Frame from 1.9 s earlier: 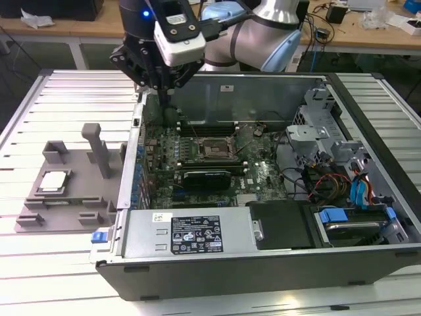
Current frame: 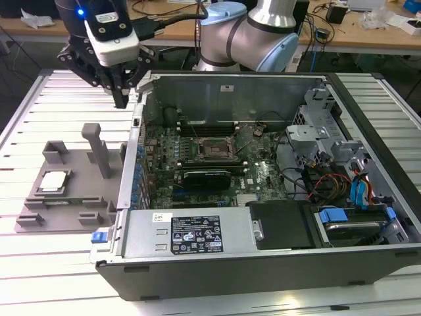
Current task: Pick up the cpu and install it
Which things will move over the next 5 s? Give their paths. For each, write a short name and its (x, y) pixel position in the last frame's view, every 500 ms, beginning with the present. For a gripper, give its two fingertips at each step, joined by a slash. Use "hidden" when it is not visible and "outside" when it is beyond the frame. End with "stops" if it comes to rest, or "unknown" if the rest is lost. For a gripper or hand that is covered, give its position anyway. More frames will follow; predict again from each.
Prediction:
gripper: (129, 110)/(128, 110) (116, 110)/(115, 110) (102, 111)/(101, 111) (82, 111)/(81, 111) (65, 111)/(65, 111) (52, 111)/(51, 111) (38, 111)/(37, 111) (25, 111)/(24, 111) (10, 111)/(9, 111) (4, 112)/(4, 112) (4, 111)/(3, 111)

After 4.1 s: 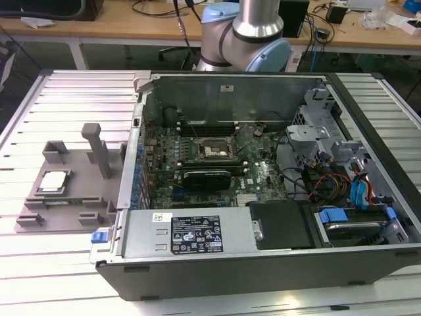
gripper: (7, 111)/(7, 111) (4, 112)/(4, 111) (4, 112)/(3, 111) (4, 111)/(3, 111) (5, 112)/(2, 112) (15, 111)/outside (18, 112)/outside (19, 118)/outside (24, 125)/outside (27, 130)/outside (30, 134)/outside

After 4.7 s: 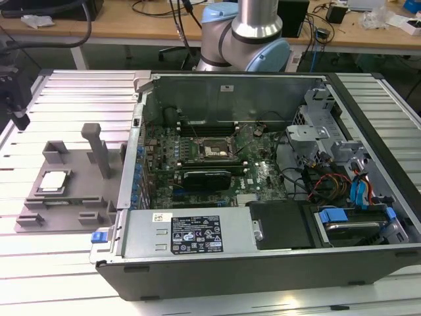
gripper: (28, 132)/outside (31, 137)/outside (34, 141)/(2, 141) (37, 146)/(5, 146) (41, 152)/(10, 153) (44, 156)/(14, 157) (47, 161)/(17, 162) (49, 164)/(20, 165) (52, 166)/(24, 168) (56, 169)/(29, 172) (58, 172)/(31, 175)

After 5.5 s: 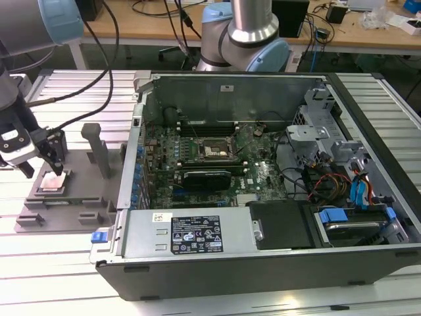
gripper: (60, 175)/(33, 178) (62, 178)/(36, 181) (64, 180)/(38, 182) (65, 180)/(39, 183) (67, 181)/(40, 183) (67, 181)/(41, 184) (68, 183)/(42, 185) stops

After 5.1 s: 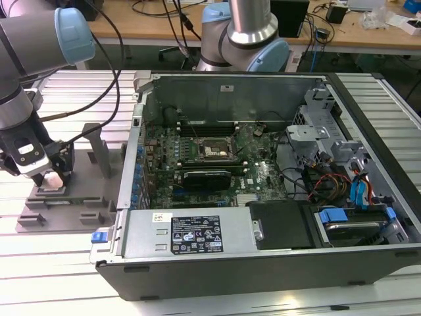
silver square CPU: (53, 180) (52, 179) (51, 177) (48, 172) (43, 167) (36, 158) (30, 149) (22, 138) (15, 125) (9, 114) (6, 109)
gripper: (67, 184)/(44, 187) (67, 184)/(44, 187) (65, 180)/(41, 183) (62, 177)/(38, 179) (59, 171)/(35, 173) (54, 162)/(29, 164) (49, 153)/(22, 155) (43, 143)/(15, 145) (36, 130)/(6, 132) (27, 116)/outside (27, 115)/outside

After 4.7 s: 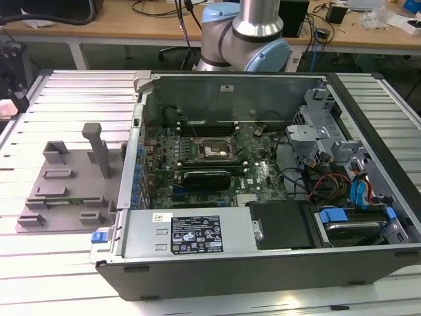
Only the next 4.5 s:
silver square CPU: (6, 109) (7, 109) (30, 110) (52, 111) (71, 110) (90, 110) (109, 110) (129, 110) (149, 110) (167, 110)
gripper: (27, 115)/outside (28, 115)/outside (53, 115)/(22, 117) (73, 115)/(44, 117) (89, 115)/(60, 117) (105, 115)/(76, 117) (126, 115)/(98, 117) (147, 116)/(120, 117) (164, 116)/(138, 118) (180, 116)/(154, 117)

